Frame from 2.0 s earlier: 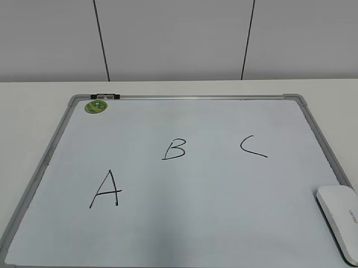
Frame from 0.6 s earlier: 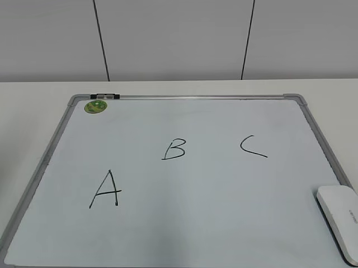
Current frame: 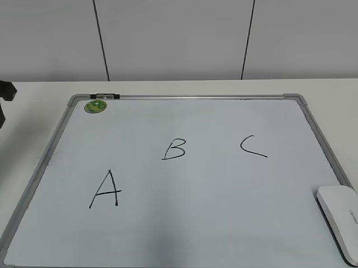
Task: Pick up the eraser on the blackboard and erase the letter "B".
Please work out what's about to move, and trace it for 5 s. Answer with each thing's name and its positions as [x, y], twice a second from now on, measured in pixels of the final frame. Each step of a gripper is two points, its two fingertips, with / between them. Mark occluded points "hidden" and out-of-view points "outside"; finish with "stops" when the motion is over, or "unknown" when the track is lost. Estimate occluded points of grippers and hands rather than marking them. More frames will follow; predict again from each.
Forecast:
robot's left gripper: [9, 108]/[24, 109] [40, 122]/[52, 123] [53, 142]/[65, 143] [54, 148]/[66, 148] [59, 148]/[66, 148] [63, 148]/[64, 148] stops
robot's right gripper: outside outside outside outside outside outside outside outside outside [354, 220]/outside [338, 221]/outside

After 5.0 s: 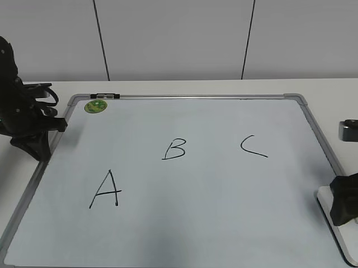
white board eraser: [343, 224] [343, 224] [343, 224] [335, 215] [295, 168] [250, 141] [215, 139] [205, 137] [191, 144] [162, 159] [179, 133]
robot's right gripper: [338, 221]/outside [330, 224]/outside [334, 226]/outside [334, 225]/outside [294, 164]/[324, 162] [230, 136]/[254, 132] [201, 139]/[223, 134] [190, 139]/[212, 135] [173, 148]/[194, 143] [140, 164]/[163, 158] [133, 148]/[157, 142]

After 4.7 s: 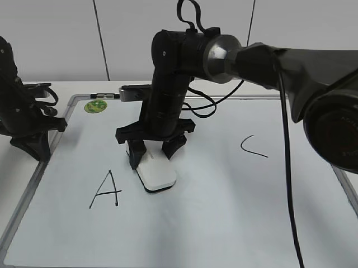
white board eraser: [151, 165] [194, 116] [252, 96] [313, 126] [331, 156] [331, 155] [325, 150] [323, 151] [322, 154] stops
robot's left gripper: [65, 148]/[66, 148] [65, 148]/[66, 148] [65, 148]/[66, 148] [65, 148]/[66, 148] [65, 148]/[66, 148] [65, 148]/[66, 148] [65, 148]/[66, 148] [65, 148]/[66, 148] [65, 148]/[66, 148] [63, 145]/[67, 144] [37, 110]/[68, 109]
robot's right gripper: [133, 166]/[158, 161] [153, 111]/[178, 105] [247, 90]/[273, 87] [292, 127]/[321, 125] [310, 151]/[338, 151] [311, 155]/[338, 157] [308, 149]/[334, 151] [305, 147]/[331, 149] [305, 151]/[333, 152] [306, 135]/[338, 136] [307, 122]/[338, 124]

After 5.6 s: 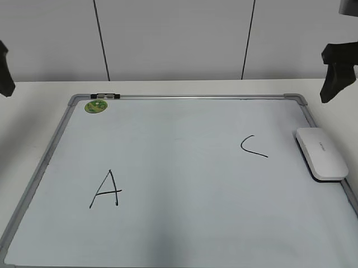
robot's left gripper: outside/[32, 77] outside outside outside outside outside outside outside outside stops
robot's right gripper: [325, 98]/outside [340, 133]/outside outside outside outside outside outside outside outside stops

